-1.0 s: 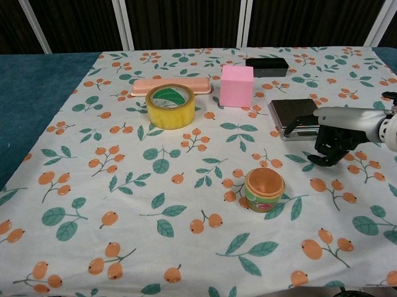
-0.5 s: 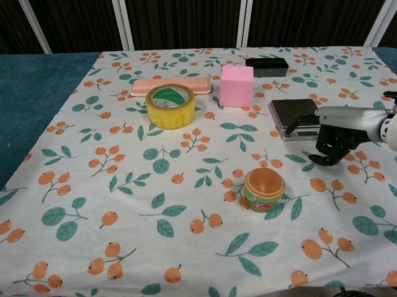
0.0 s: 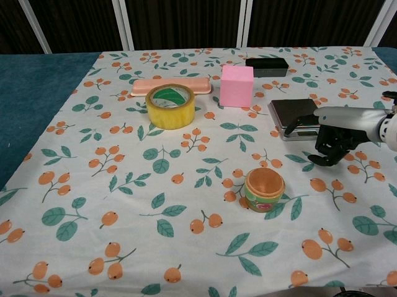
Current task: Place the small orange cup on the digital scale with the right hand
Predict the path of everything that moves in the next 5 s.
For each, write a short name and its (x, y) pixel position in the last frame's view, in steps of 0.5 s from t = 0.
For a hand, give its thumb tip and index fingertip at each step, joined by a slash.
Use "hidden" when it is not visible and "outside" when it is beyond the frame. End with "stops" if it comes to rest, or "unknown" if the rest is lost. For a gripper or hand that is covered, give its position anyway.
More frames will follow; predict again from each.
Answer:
small orange cup with green label: (264, 190) (264, 190) (264, 190) (264, 190) (264, 190) (264, 190) (265, 186) (278, 150) (316, 108) (322, 98) (315, 99)
right robot hand: (308, 157)/(286, 133) (308, 158)/(286, 134) (308, 157)/(285, 131) (307, 146)/(284, 107) (308, 171)/(274, 115) (286, 207)/(243, 140) (268, 201)/(234, 150) (278, 163)/(260, 134) (313, 116)/(301, 94) (319, 103)/(310, 86) (312, 106)/(302, 82)

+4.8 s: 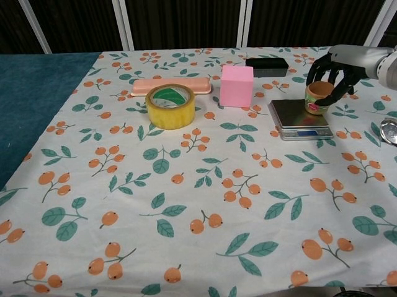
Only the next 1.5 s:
small orange cup with green label: (319, 98) (309, 101) stops
right robot hand: (315, 103)/(307, 85) (306, 110)/(294, 78) (306, 106)/(294, 59) outside

